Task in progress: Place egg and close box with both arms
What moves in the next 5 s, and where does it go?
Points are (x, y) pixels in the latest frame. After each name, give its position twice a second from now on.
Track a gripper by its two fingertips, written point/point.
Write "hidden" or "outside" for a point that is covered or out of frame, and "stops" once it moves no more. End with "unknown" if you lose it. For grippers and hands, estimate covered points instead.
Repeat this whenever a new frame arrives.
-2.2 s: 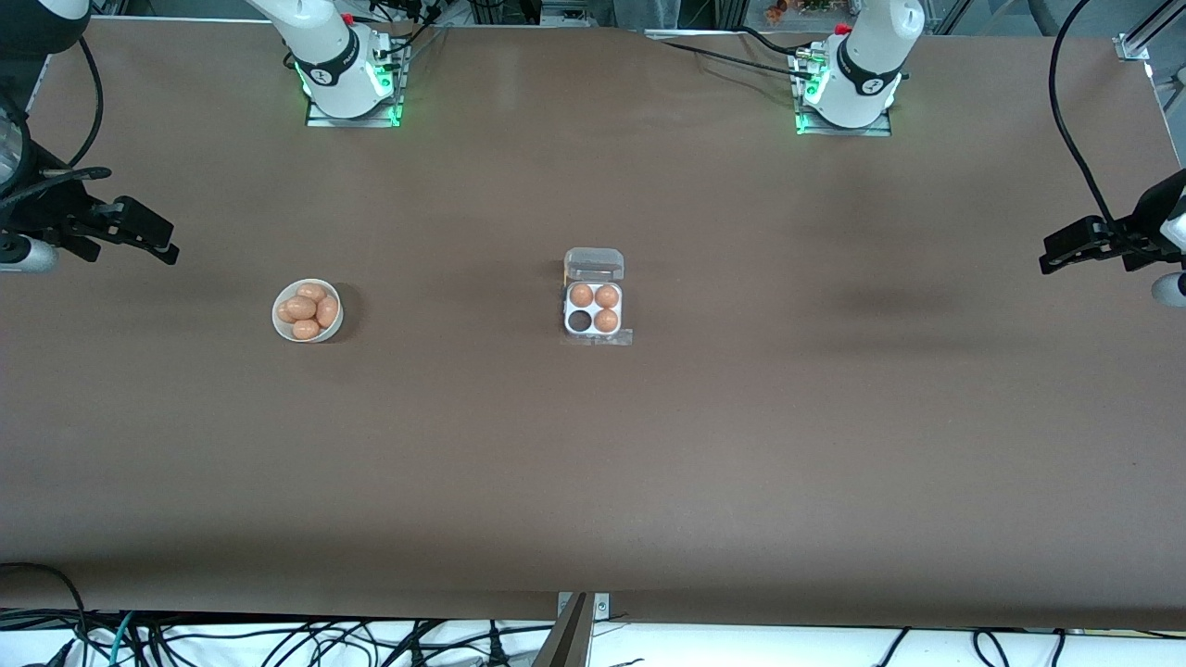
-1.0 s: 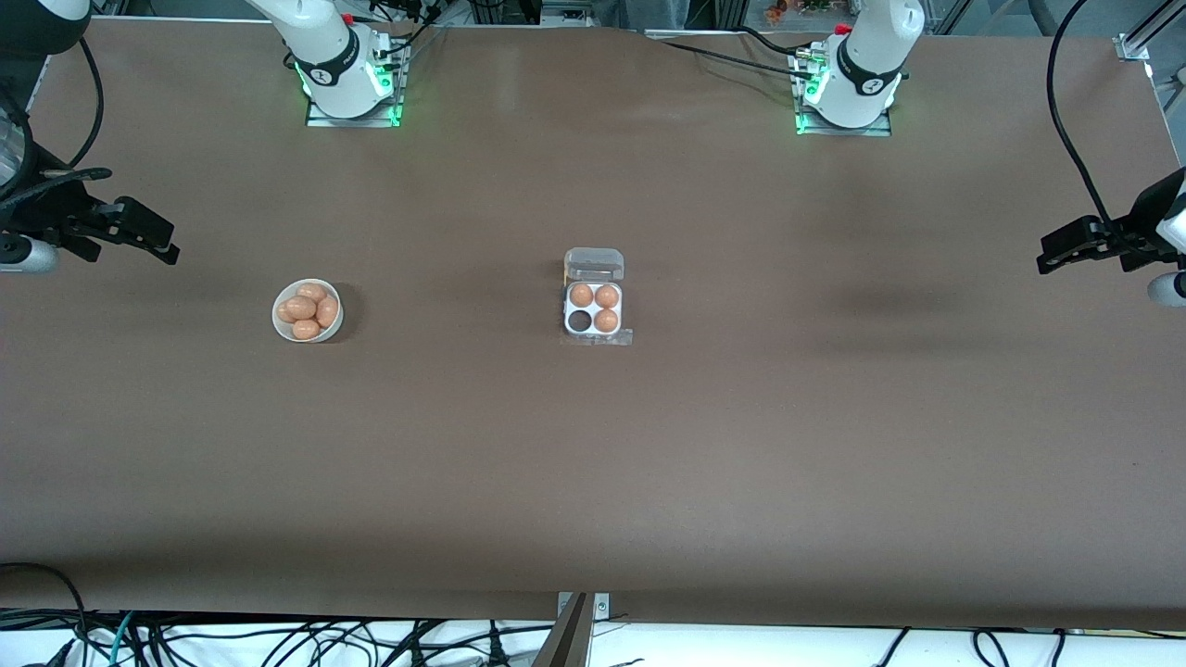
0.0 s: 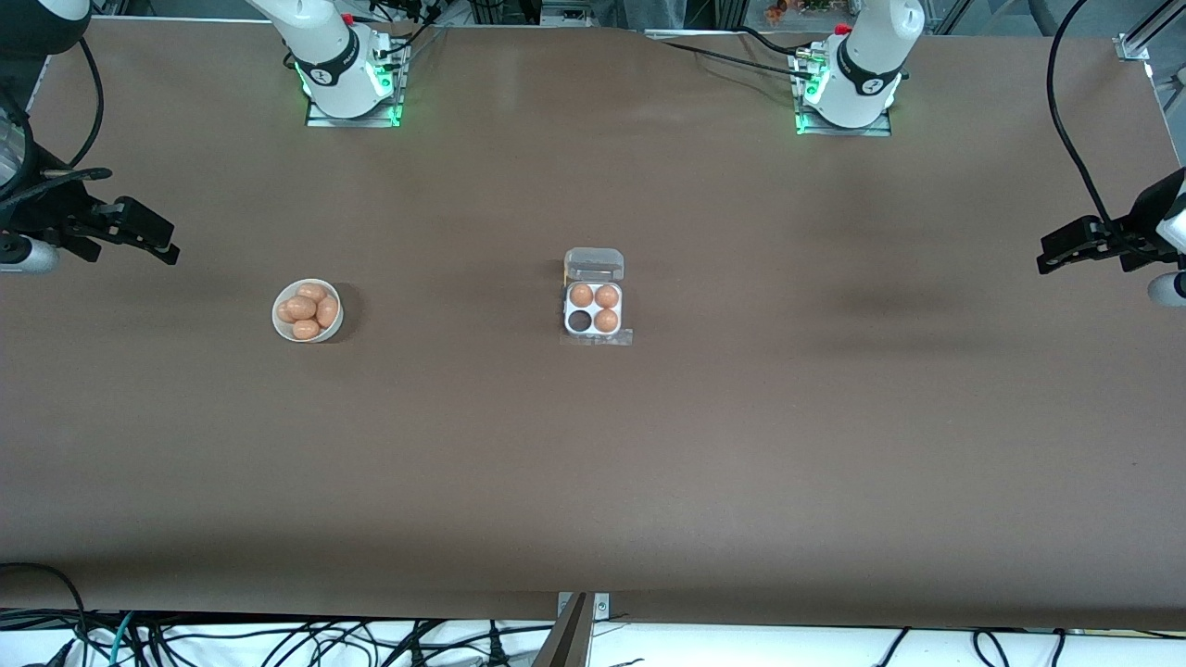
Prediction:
robot's right gripper: (101, 256)/(172, 258) (101, 256)/(172, 258) (105, 258)/(175, 260) (167, 289)/(230, 290) (223, 321)/(278, 323) (261, 314)/(310, 316) (273, 308)/(322, 309) (281, 310)/(327, 311) (291, 312)/(322, 312) stops

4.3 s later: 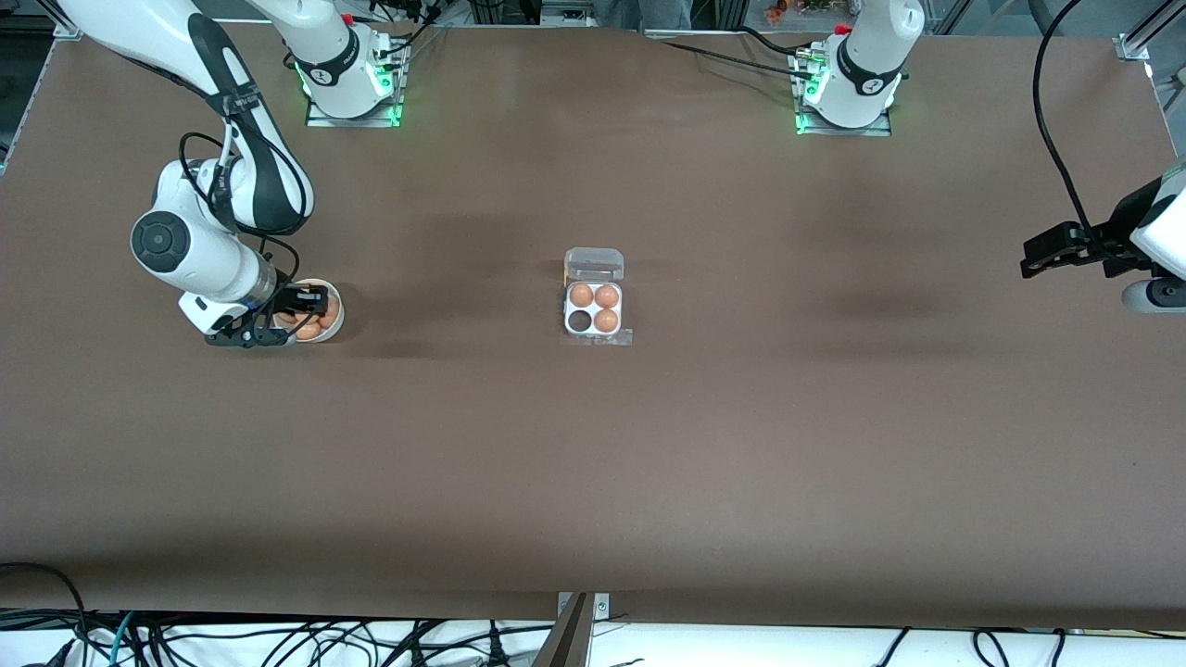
brown egg: (302, 308) (302, 308) (302, 308) (303, 308) (330, 320) (375, 319) (424, 325) (492, 320) (552, 309) (571, 317) (578, 319)
robot's left gripper: (1027, 270)/(1103, 269) (1026, 270)/(1103, 269) (1022, 270)/(1099, 269) (1021, 270)/(1098, 269) (1022, 270)/(1099, 269) (1022, 270)/(1099, 269) (1024, 270)/(1101, 269) (1027, 270)/(1104, 269) (1014, 274)/(1089, 273) (1004, 275)/(1077, 276) (973, 275)/(1033, 278)
robot's right gripper: (294, 311)/(320, 312) (296, 311)/(320, 312) (299, 309)/(323, 309) (293, 311)/(319, 311) (315, 320)/(341, 317) (367, 322)/(390, 310) (421, 336)/(432, 313) (494, 335)/(495, 308) (558, 321)/(555, 295) (575, 329)/(573, 303) (582, 331)/(579, 305)

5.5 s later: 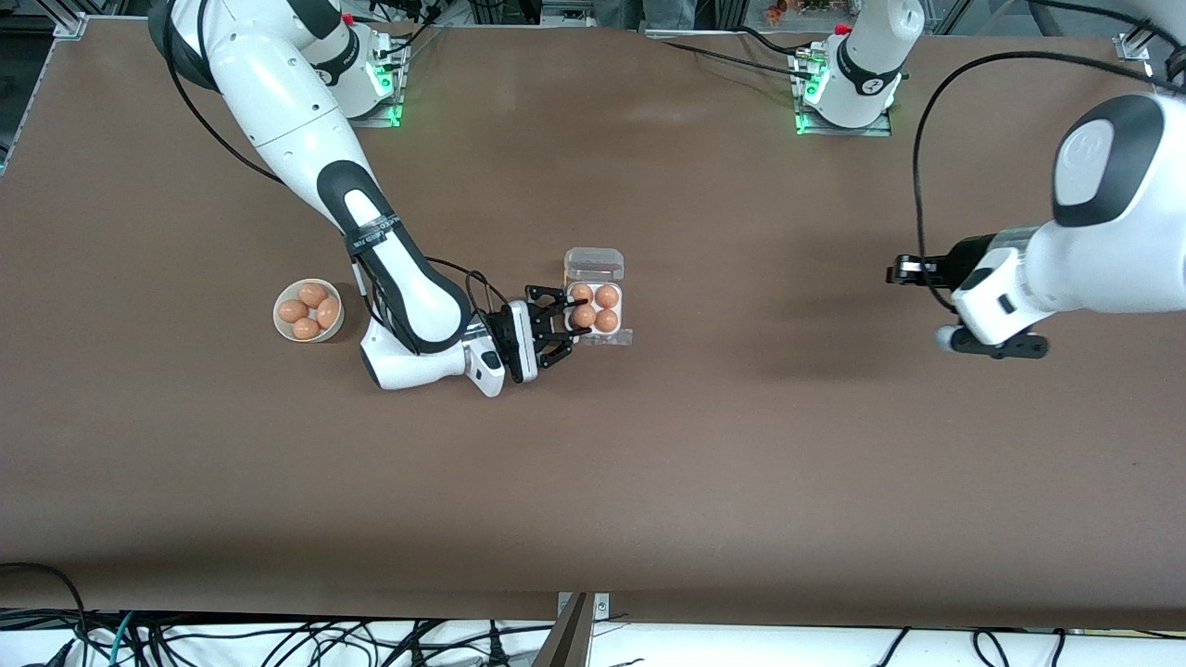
robot's left gripper: (888, 274)/(903, 276) (798, 259)/(806, 260) (712, 247)/(718, 247) (622, 226)/(626, 226) (604, 211)/(608, 211) (595, 236)/(600, 235) (611, 275)/(619, 274) (682, 316)/(713, 309) (802, 372)/(865, 351) (949, 353)/(1025, 343) (1020, 302)/(1098, 295)
robot's right gripper: (588, 326)/(585, 301) (591, 334)/(586, 294) (570, 363)/(565, 312) (485, 368)/(473, 318) (398, 356)/(386, 308) (335, 350)/(331, 302) (217, 321)/(256, 278) (139, 296)/(207, 282) (102, 276)/(173, 279) (125, 278)/(190, 284) (127, 284)/(193, 290)

